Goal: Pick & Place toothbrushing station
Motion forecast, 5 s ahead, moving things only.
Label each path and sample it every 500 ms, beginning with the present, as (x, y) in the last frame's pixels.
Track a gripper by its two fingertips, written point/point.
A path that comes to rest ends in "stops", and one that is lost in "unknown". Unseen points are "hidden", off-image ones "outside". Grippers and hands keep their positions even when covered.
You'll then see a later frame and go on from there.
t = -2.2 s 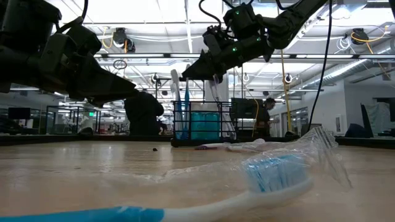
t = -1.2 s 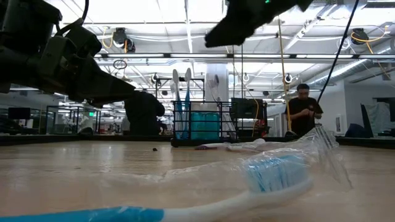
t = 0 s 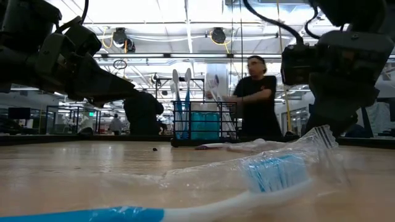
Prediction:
plastic-wrapped purple toothbrush: (265, 149) (268, 149) (265, 150) (262, 150) (262, 141) (262, 121) (262, 101) (245, 93) (234, 89) (233, 88) (232, 86)
robot's left gripper: (139, 93)/(135, 88) (139, 92)/(135, 87) (139, 91)/(135, 86) (138, 90)/(135, 85) (161, 58)/(157, 49) (197, 68)/(194, 68) (196, 75)/(195, 75) (194, 82)/(189, 83) (192, 105)/(185, 109) (195, 98)/(192, 98) (194, 96)/(193, 96)
robot's right gripper: (307, 155)/(308, 163) (281, 131)/(284, 145) (270, 173)/(276, 183) (314, 213)/(314, 212) (333, 144)/(333, 144) (336, 119)/(336, 119) (323, 107)/(323, 107) (298, 104)/(298, 104) (280, 100)/(280, 100) stops

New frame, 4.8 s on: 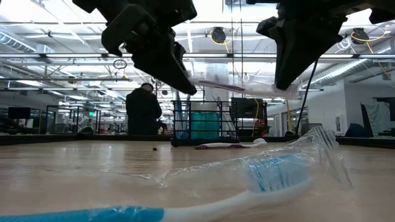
plastic-wrapped purple toothbrush: (233, 88) (230, 83) (219, 64) (179, 21) (167, 13) (166, 12) (171, 16) (173, 18) (177, 17) (178, 17) (189, 31)
robot's left gripper: (196, 94)/(194, 94) (193, 101)/(192, 101) (203, 91)/(203, 91) (173, 31)/(172, 30) (170, 22)/(169, 21) (174, 31)/(174, 31) (176, 38)/(176, 37) (177, 41)/(177, 40) (182, 41)/(182, 40) (182, 41)/(182, 40) (170, 61)/(168, 57)
robot's right gripper: (281, 100)/(281, 100) (267, 87)/(267, 87) (261, 22)/(261, 22) outside outside outside outside outside outside outside outside

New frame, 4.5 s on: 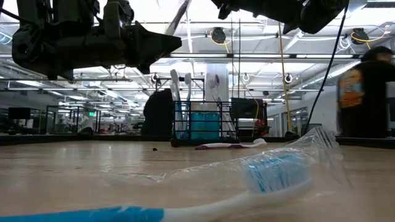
plastic-wrapped purple toothbrush: (178, 17) (189, 31) (200, 44) (219, 52) (225, 62) (220, 81) (223, 99) (224, 101) stops
robot's left gripper: (182, 41)/(182, 40) (170, 61)/(168, 57) (139, 70)/(135, 65) (140, 76)/(136, 71) (140, 77)/(137, 72) (141, 77)/(137, 72) (140, 77)/(137, 72) (140, 77)/(137, 72) (140, 78)/(137, 73) (140, 84)/(137, 79) (152, 85)/(149, 81)
robot's right gripper: outside outside (204, 9)/(204, 10) (213, 26)/(214, 26) (217, 35)/(217, 35) (209, 58)/(209, 58) (213, 78)/(214, 79) (215, 80)/(218, 81) (213, 72)/(219, 74) (223, 43)/(224, 46) (271, 108)/(270, 105)

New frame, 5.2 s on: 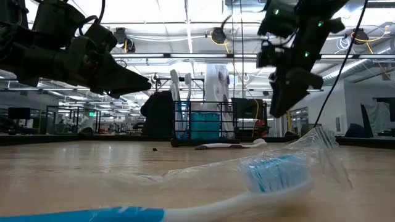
unwrapped purple and white toothbrush: (230, 146) (230, 146) (230, 146) (231, 146) (232, 146) (239, 147) (248, 149) (244, 150) (239, 152) stops
robot's left gripper: (152, 86)/(149, 82) (151, 90)/(148, 87) (151, 91)/(148, 87) (151, 91)/(148, 88) (151, 91)/(148, 88) (150, 91)/(147, 87) (161, 98)/(157, 95) (181, 145)/(177, 146) (211, 143)/(209, 145) (211, 158)/(208, 160) (215, 161)/(212, 163)
robot's right gripper: (274, 122)/(271, 118) (270, 140)/(266, 136) (263, 140)/(260, 137) (265, 151)/(261, 148) (268, 155)/(268, 154) (292, 165)/(291, 164) (311, 163)/(311, 163) (302, 159)/(302, 159) (295, 155)/(295, 155) (288, 152)/(288, 152) (286, 152)/(286, 152)

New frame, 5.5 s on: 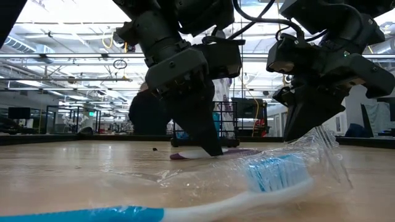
unwrapped purple and white toothbrush: (236, 153) (239, 152) (243, 152) (241, 152) (237, 95) (208, 69) (199, 51) (198, 41) (199, 40) (199, 41) (201, 44)
robot's left gripper: (218, 160)/(218, 161) (216, 162)/(216, 162) (216, 165)/(216, 165) (229, 155)/(229, 156) (218, 103)/(218, 102) (190, 77)/(190, 76) (185, 58)/(185, 57) (189, 49)/(189, 49) (189, 50)/(189, 50) (189, 50)/(189, 49) (189, 60)/(189, 58)
robot's right gripper: (286, 151)/(286, 151) (284, 151)/(284, 151) (265, 113)/(265, 113) (264, 69)/(264, 69) (280, 72)/(280, 72) (272, 71)/(271, 72) (255, 42)/(253, 46) (227, 27)/(223, 38) (217, 15)/(215, 22) (216, 19)/(215, 19) (217, 18)/(217, 18)

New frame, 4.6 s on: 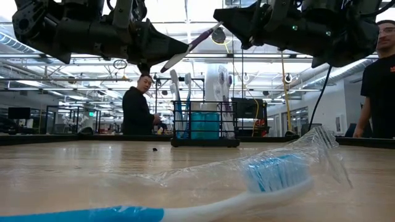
unwrapped purple and white toothbrush: (199, 41) (201, 45) (216, 51) (227, 60) (229, 75) (228, 92) (227, 105) stops
robot's left gripper: (189, 50)/(189, 49) (189, 64)/(189, 61) (186, 70)/(184, 66) (163, 73)/(160, 69) (154, 74)/(150, 70) (154, 73)/(151, 70) (154, 73)/(151, 70) (154, 75)/(150, 71) stops
robot's right gripper: (216, 19)/(216, 19) (218, 18)/(218, 18) (226, 26)/(226, 26) (230, 38)/(230, 38) (222, 52)/(222, 52) (219, 70)/(219, 70) (215, 90)/(215, 90) (215, 93)/(215, 93) (214, 95)/(214, 95) (213, 94)/(214, 94) (205, 82)/(207, 82)

